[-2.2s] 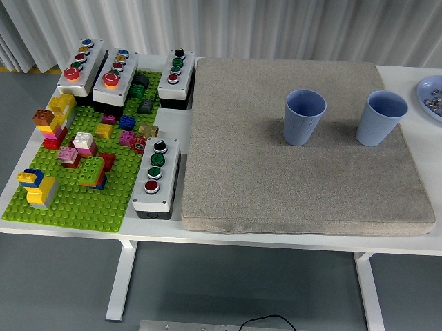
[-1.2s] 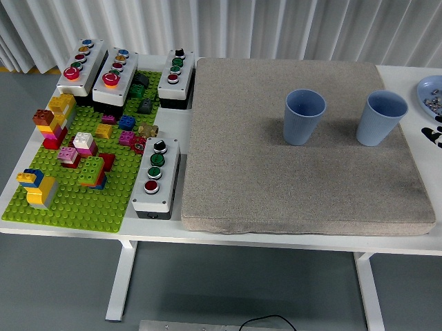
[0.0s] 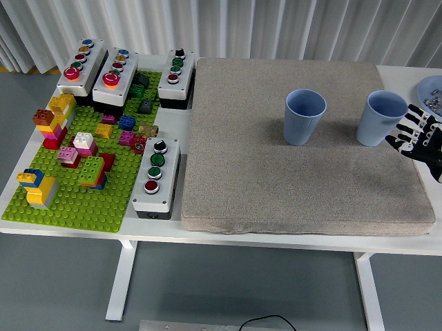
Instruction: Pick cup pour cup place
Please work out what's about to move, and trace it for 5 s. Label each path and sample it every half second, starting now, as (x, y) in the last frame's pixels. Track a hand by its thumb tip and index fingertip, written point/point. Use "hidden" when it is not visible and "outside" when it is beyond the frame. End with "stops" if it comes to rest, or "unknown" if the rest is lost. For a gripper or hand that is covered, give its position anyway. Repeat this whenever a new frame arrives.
right robot hand: (386, 138)/(409, 105) (395, 141)/(419, 110) (390, 146)/(413, 117) (386, 140)/(408, 112) (380, 137)/(405, 112) (378, 130)/(402, 105) (377, 123)/(400, 99) (377, 125)/(400, 101) (377, 130)/(401, 110) (380, 130)/(403, 108) (380, 128)/(402, 105)
left robot hand: outside outside (73, 328)/(48, 330) (74, 328)/(48, 329) (73, 328)/(48, 330) (75, 326)/(49, 328) (76, 324)/(51, 327) (77, 324)/(51, 326) (76, 324)/(51, 327) (77, 324)/(52, 326) (79, 321)/(54, 325)

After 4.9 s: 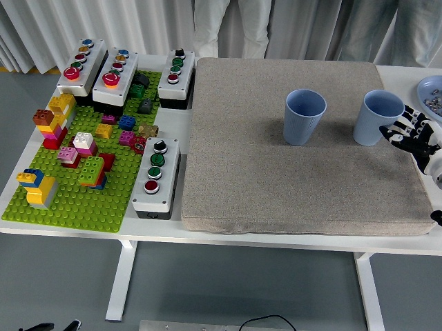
blue plastic cup: (377, 117) (377, 117) (377, 117) (377, 117) (377, 117) (376, 117) (375, 117) (375, 116) (374, 117) (374, 109) (364, 98)
right robot hand: (380, 128)/(403, 105) (378, 127)/(402, 105) (372, 130)/(398, 112) (370, 132)/(396, 114) (368, 128)/(396, 113) (365, 126)/(395, 111) (363, 127)/(393, 111) (362, 126)/(392, 111) (360, 127)/(391, 111) (360, 121)/(391, 103) (352, 114)/(381, 91)

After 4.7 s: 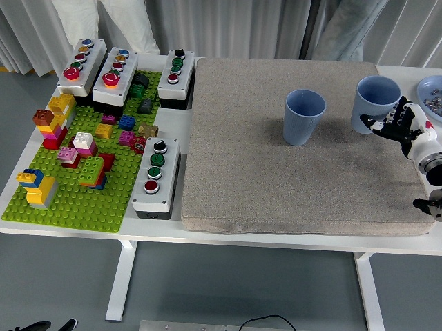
blue plastic cup: (374, 103) (357, 95) (345, 88) (343, 83) (341, 81) (338, 77) (344, 74) (347, 72) (345, 70) (343, 68) (341, 70)
right robot hand: (360, 117)/(392, 97) (346, 113)/(374, 86) (337, 108)/(361, 76) (337, 105)/(358, 69) (336, 103)/(353, 64) (333, 99)/(346, 57) (340, 97)/(349, 53) (343, 95)/(349, 50) (341, 93)/(347, 49) (339, 91)/(345, 47) (336, 92)/(342, 48)

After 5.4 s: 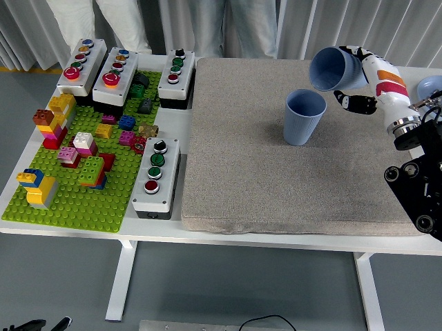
right robot hand: (334, 92)/(339, 48) (335, 92)/(338, 48) (334, 92)/(336, 48) (336, 95)/(335, 51) (340, 93)/(338, 50) (340, 93)/(338, 50) (343, 92)/(340, 49) (345, 92)/(339, 50) (346, 92)/(340, 50) (347, 91)/(341, 49) (343, 92)/(337, 50)

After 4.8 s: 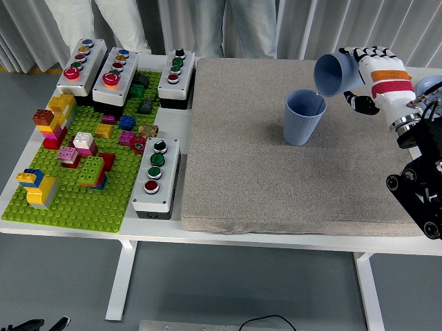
blue plastic cup: (340, 73) (337, 74) (334, 75) (331, 78) (331, 80) (331, 80) (340, 76) (363, 83) (359, 94) (358, 107) (360, 110)
right robot hand: (345, 92)/(339, 50) (341, 92)/(335, 50) (338, 94)/(330, 52) (337, 96)/(328, 55) (338, 98)/(326, 57) (339, 97)/(326, 57) (340, 97)/(338, 53) (353, 101)/(380, 72) (349, 103)/(378, 90) (348, 115)/(377, 104) (348, 121)/(378, 106)
human hand on the left: outside outside outside outside outside outside outside outside (37, 29)/(35, 35) (61, 40)/(58, 48) (129, 54)/(123, 61)
human hand on the right: outside outside outside outside outside outside outside outside (134, 9)/(136, 12) (154, 29)/(157, 34) (212, 41)/(214, 46)

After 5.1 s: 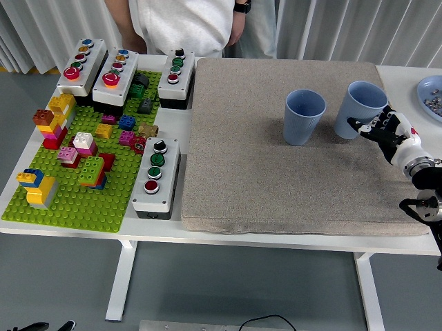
blue plastic cup: (360, 109) (359, 116) (360, 118) (358, 119) stops
right robot hand: (347, 120)/(378, 105) (347, 127)/(377, 111) (348, 129)/(378, 114) (345, 132)/(376, 115) (344, 134)/(376, 116) (345, 138)/(377, 117) (357, 144)/(380, 116) (374, 141)/(394, 106) (398, 67)/(427, 28) (421, 11)/(439, 5) outside
left robot hand: (73, 322)/(48, 324) (75, 320)/(49, 323) (74, 321)/(48, 323) (73, 322)/(48, 324) (72, 322)/(48, 324) (71, 322)/(46, 324) (68, 326)/(43, 328) (65, 329)/(40, 330) (66, 325)/(41, 328) (68, 324)/(43, 326) (69, 323)/(44, 325)
human hand on the left: (146, 56)/(140, 63) (249, 65)/(241, 72) (390, 71)/(378, 74) outside outside outside outside outside outside outside outside
human hand on the right: (227, 40)/(228, 46) (333, 51)/(335, 56) outside outside outside outside outside outside outside outside outside

